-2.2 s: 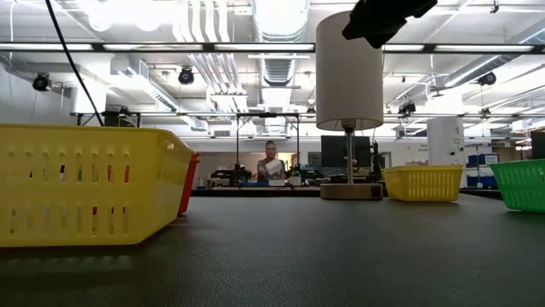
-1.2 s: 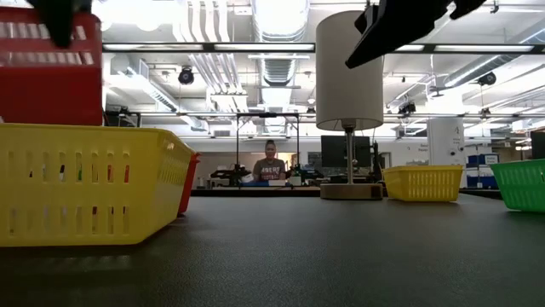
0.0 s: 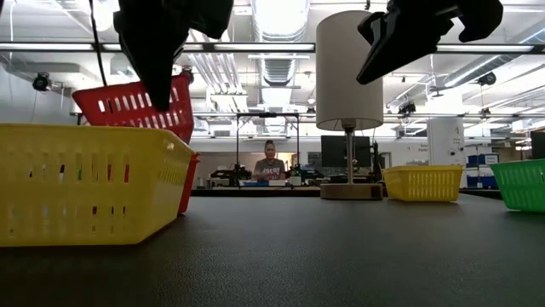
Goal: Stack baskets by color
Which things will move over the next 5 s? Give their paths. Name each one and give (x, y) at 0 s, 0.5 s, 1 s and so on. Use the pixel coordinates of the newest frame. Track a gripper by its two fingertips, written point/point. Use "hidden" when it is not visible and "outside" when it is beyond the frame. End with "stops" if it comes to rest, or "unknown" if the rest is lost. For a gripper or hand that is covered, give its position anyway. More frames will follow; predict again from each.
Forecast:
red plastic basket: (136, 121) (134, 126) (129, 137) (128, 158) (127, 173) stops
stack of red plastic baskets: (140, 181) (139, 181) (135, 181) (128, 181) stops
left gripper: (162, 112)/(163, 107) (160, 116)/(162, 111) (153, 125)/(156, 120) (148, 127)/(152, 123) (171, 79)/(175, 74) (171, 75)/(175, 70) (164, 49)/(169, 43) (161, 40)/(165, 34) (157, 32)/(161, 26) outside outside
right gripper: (362, 84)/(357, 79) (362, 85)/(357, 80) (363, 86)/(358, 81) (362, 87)/(357, 82) (361, 90)/(356, 84) (331, 56)/(328, 49) outside outside outside outside (193, 165)/(148, 147)

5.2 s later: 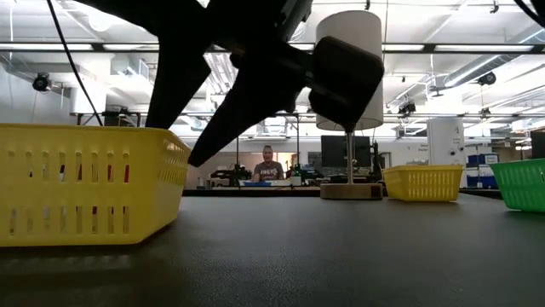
yellow plastic basket: (87, 184) (95, 183) (173, 152) (250, 121) (328, 90) (395, 98) (442, 117) (435, 133) (426, 147) (424, 161) (423, 178)
right gripper: (193, 165)/(148, 147) (199, 218)/(164, 194) (259, 167)/(234, 147) (319, 116)/(304, 100) (379, 65)/(374, 53) (412, 87)/(410, 79) (438, 116)/(436, 110) (428, 135)/(426, 130) (421, 147)/(419, 143) (421, 156)/(418, 152) (425, 153)/(421, 150)

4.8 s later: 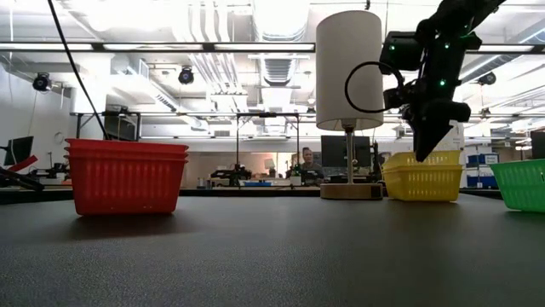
green plastic basket: (531, 185) (531, 185) (531, 185) (531, 185) (531, 185) (531, 185) (531, 185) (528, 185) (502, 164) (452, 123) (359, 88)
right gripper: (421, 162)/(418, 158) (424, 126)/(421, 123) (459, 98)/(456, 94) outside outside outside outside outside outside (514, 116)/(510, 110) (396, 84)/(392, 79)

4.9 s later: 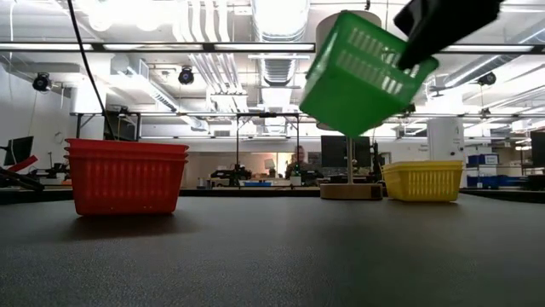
green plastic basket: (364, 74) (339, 142) (332, 148) (325, 154) (318, 160) (321, 165) (328, 165) (346, 133) (291, 77) (181, 107) (129, 145)
left gripper: outside outside outside outside (304, 139)/(298, 131) (300, 142)/(303, 136) (301, 141)/(305, 135) (319, 103)/(323, 96) (276, 59)/(280, 53) (186, 93)/(189, 90) (142, 135)/(146, 132)
right gripper: (402, 70)/(398, 65) (371, 141)/(367, 135) (365, 146)/(361, 140) (359, 150)/(355, 144) (353, 155)/(348, 149) (351, 153)/(346, 148) (353, 135)/(337, 130) outside outside outside outside

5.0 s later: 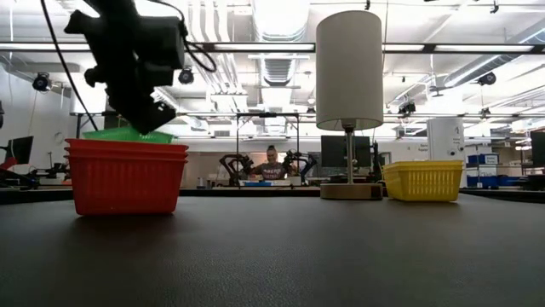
left gripper: (142, 135)/(146, 132) (142, 142)/(146, 139) (143, 148)/(149, 145) (143, 153)/(151, 150) (148, 127)/(158, 126) (160, 51)/(163, 47) (133, 29)/(133, 24) (127, 32)/(127, 26) (122, 34)/(121, 27) (123, 36)/(122, 29) (125, 42)/(124, 36)
right gripper: outside (422, 7)/(419, 2) (422, 7)/(419, 2) (422, 8)/(419, 3) (414, 24)/(411, 18) (371, 29)/(369, 22) (373, 50)/(373, 44) (397, 46)/(396, 40) (420, 42)/(419, 36) (422, 69)/(421, 64) (430, 77)/(429, 72)

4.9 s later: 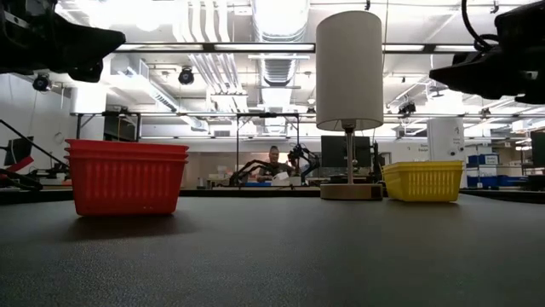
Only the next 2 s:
left gripper: (124, 40)/(123, 34) (127, 48)/(126, 42) (129, 53)/(128, 47) stops

